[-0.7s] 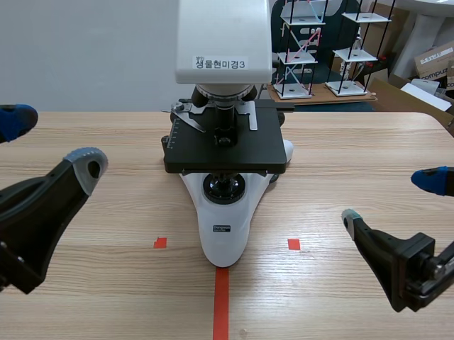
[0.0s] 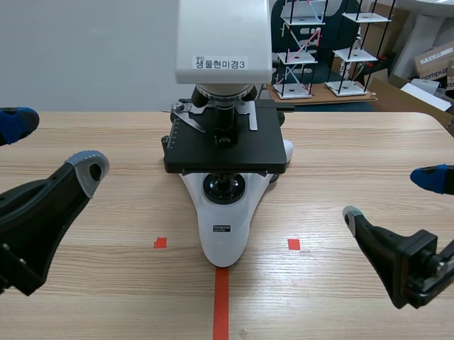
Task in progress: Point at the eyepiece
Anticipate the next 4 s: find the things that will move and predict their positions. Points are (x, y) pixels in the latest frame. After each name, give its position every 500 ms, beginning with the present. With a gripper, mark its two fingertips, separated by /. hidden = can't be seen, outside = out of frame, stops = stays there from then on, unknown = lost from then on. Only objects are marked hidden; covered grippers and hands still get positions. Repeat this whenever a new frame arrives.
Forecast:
robot's right gripper: (359, 217)/(423, 180) (416, 135)/(421, 132) outside outside outside outside stops

